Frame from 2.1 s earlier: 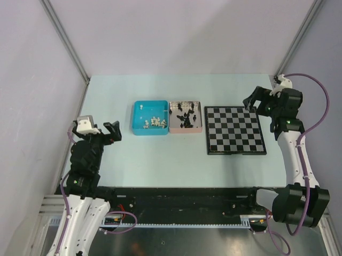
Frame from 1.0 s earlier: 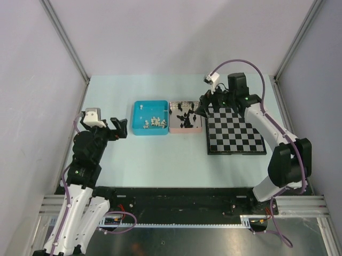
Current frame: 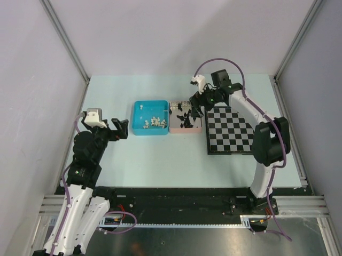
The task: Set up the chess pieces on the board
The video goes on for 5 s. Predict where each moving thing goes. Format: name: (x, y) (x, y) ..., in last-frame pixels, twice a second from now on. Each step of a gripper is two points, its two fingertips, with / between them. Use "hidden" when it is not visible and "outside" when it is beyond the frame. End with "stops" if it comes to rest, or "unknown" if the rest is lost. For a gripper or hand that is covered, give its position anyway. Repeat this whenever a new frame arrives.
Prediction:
tall black chess piece: (188, 119) (188, 119) (188, 119) (188, 119) (188, 119) (191, 118) (205, 122) (228, 137) (232, 145) stops
robot's right gripper: (191, 116)/(200, 106) (190, 110)/(194, 105) (186, 117)/(190, 113) (187, 116)/(190, 113) (188, 117)/(189, 116) (188, 110)/(189, 109) (206, 120)/(207, 119) (229, 138)/(230, 137) (232, 144)/(234, 143) stops

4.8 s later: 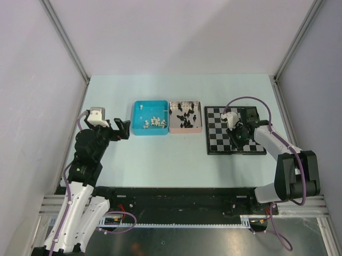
robot's left gripper: (110, 120)/(129, 121) (110, 120)/(129, 121) (113, 120)/(131, 121) (148, 119)/(162, 121) (184, 107)/(192, 109) (191, 110)/(197, 112) (192, 114)/(196, 116) (193, 115)/(197, 116) (195, 115)/(196, 115) (193, 111)/(194, 111) (204, 121)/(204, 121)
robot's right gripper: (233, 146)/(235, 145) (233, 147)/(235, 145) (230, 143)/(241, 136) (225, 134)/(235, 127) (223, 135)/(233, 128) (224, 135)/(234, 128) (224, 136)/(234, 129) (224, 136)/(234, 129) (224, 136)/(234, 129) (224, 136)/(234, 129) (228, 134)/(239, 128)

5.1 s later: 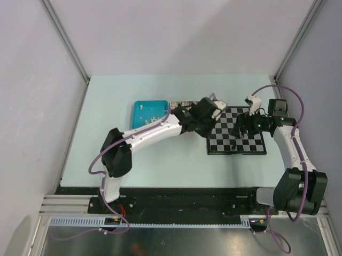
robot's left gripper: (209, 134)/(210, 134) (214, 144)/(214, 144) (216, 143)/(216, 144) (215, 145)/(216, 145) (214, 145)/(216, 146) (211, 141)/(220, 148) (196, 121)/(212, 131) (138, 112)/(155, 118) (122, 120)/(141, 125) (119, 119)/(139, 123) (117, 119)/(137, 122)
robot's right gripper: (230, 133)/(243, 128) (233, 131)/(246, 127) (234, 131)/(246, 127) (234, 130)/(246, 127) (234, 130)/(246, 127) (233, 131)/(246, 127) (232, 131)/(244, 125) (214, 130)/(223, 116) (189, 112)/(197, 100) (183, 108)/(191, 99) (185, 111)/(189, 108)

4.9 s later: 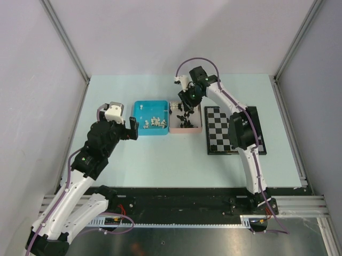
black chess pawn: (185, 115) (185, 115) (185, 115) (185, 115) (185, 115) (187, 106) (209, 121) (216, 135) (212, 138) (213, 141) (213, 141)
robot's right gripper: (185, 111)/(189, 108) (184, 111)/(187, 108) (184, 114)/(187, 111) (184, 114)/(185, 112) (184, 113)/(184, 113) (185, 103)/(185, 103) (209, 120)/(209, 120) (217, 133)/(217, 133) (212, 136)/(212, 136) (212, 138)/(212, 138) (212, 139)/(213, 139)

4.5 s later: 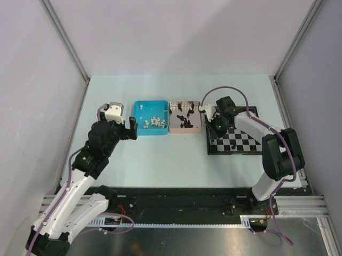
black chess pawn: (189, 123) (189, 123) (189, 123) (189, 123) (189, 123) (189, 123) (189, 123) (189, 119) (192, 113) (207, 128) (223, 144)
robot's right gripper: (212, 138)/(212, 138) (212, 139)/(213, 139) (212, 140)/(213, 139) (211, 137)/(215, 134) (191, 117)/(195, 112) (186, 119)/(190, 116) (187, 121)/(190, 119) (189, 119)/(189, 118) (189, 105)/(190, 104) (207, 118)/(208, 118) (223, 142)/(223, 142)

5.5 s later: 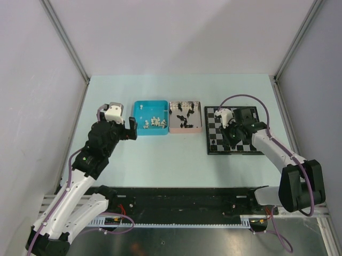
robot's left gripper: (116, 120)/(136, 123) (116, 120)/(136, 123) (116, 120)/(136, 123) (116, 120)/(136, 123) (116, 120)/(136, 123) (119, 120)/(139, 124) (149, 117)/(165, 119) (171, 113)/(183, 115) (183, 110)/(190, 112) (187, 111)/(192, 113) (187, 112)/(190, 114)
robot's right gripper: (224, 142)/(224, 142) (225, 144)/(226, 143) (226, 144)/(226, 144) (226, 145)/(227, 144) (225, 144)/(228, 143) (222, 136)/(231, 130) (217, 130)/(228, 122) stops

